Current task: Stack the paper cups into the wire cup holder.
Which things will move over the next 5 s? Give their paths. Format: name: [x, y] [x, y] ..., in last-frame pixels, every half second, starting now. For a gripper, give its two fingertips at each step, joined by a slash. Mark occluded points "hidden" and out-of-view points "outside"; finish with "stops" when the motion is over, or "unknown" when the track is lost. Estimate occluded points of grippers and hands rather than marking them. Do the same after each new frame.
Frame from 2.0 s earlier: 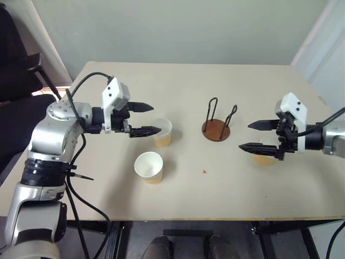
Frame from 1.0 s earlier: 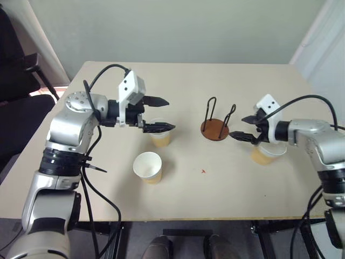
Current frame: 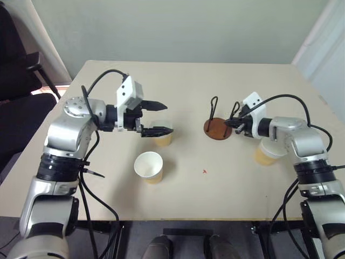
wire cup holder with wooden base: [220, 120] [215, 142] [211, 157] [210, 160] stops
paper cup: [161, 132] [161, 132] [161, 132] [161, 132] [161, 132] [161, 132] [161, 132] [161, 132] [163, 128] [164, 131] [192, 105]
left gripper: [168, 107]/[174, 130] [169, 129]/[169, 155] [176, 133]/[175, 159] [176, 130]/[175, 156] [164, 118]/[164, 146] [162, 112]/[159, 138] [164, 115]/[157, 139] [165, 121]/[157, 142] [164, 126]/[160, 137] [161, 137]/[160, 140] [186, 108]/[186, 116]
right gripper: [225, 121]/[224, 123] [225, 140]/[224, 143] [219, 157]/[218, 160] [237, 155]/[234, 170] [248, 139]/[243, 158] [236, 126]/[233, 147] [233, 121]/[231, 142] [234, 119]/[232, 140] [234, 120]/[233, 142] [236, 124]/[238, 147] [254, 122]/[255, 145]

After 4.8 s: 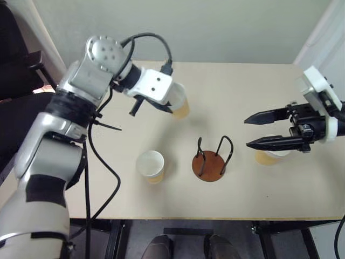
paper cup: [177, 101] [214, 110] [215, 123] [216, 135] [214, 146] [213, 156] stops
paper cup: [272, 150] [272, 150] [272, 150] [272, 150] [272, 150] [272, 150] [272, 150] [272, 150] [256, 126] [224, 122] [221, 134]
left gripper: [172, 106]/[173, 113] [206, 112]/[206, 121] [207, 125]/[206, 133] [207, 132]/[204, 142] [207, 118]/[199, 139] [206, 105]/[194, 135] [188, 115]/[179, 143] [184, 116]/[176, 144] [179, 123]/[171, 151] [178, 126]/[169, 153] [178, 126]/[169, 153]
right gripper: [244, 122]/[246, 145] [270, 121]/[268, 145] [275, 125]/[272, 150] [279, 129]/[274, 154] [282, 138]/[277, 161] [285, 147]/[280, 168] [276, 145]/[273, 163] [273, 153]/[270, 161] [261, 131]/[257, 140] [231, 128]/[229, 138] [227, 140]/[226, 148]

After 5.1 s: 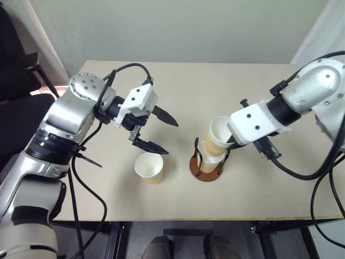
paper cup: [220, 136] [212, 152] stops
paper cup: [149, 167] [149, 167] [149, 167] [149, 167] [149, 167] [149, 167] [149, 167] [149, 167] [171, 147] [192, 127] [208, 124]
left gripper: [178, 126]/[169, 153] [177, 126]/[168, 153] [149, 138]/[137, 169] [137, 159]/[119, 191] [145, 159]/[125, 187] [145, 165]/[129, 186] [145, 171]/[134, 184] [142, 176]/[140, 181] [163, 154]/[162, 160] [184, 131]/[185, 140] [202, 125]/[202, 134]
right gripper: [226, 142]/[225, 150] [216, 145]/[225, 159] [232, 95]/[229, 120] [220, 98]/[221, 124] [215, 103]/[215, 132] [216, 110]/[219, 142] [217, 118]/[222, 153] [218, 126]/[225, 162] [230, 128]/[235, 162] [241, 130]/[245, 162] [254, 127]/[256, 159]

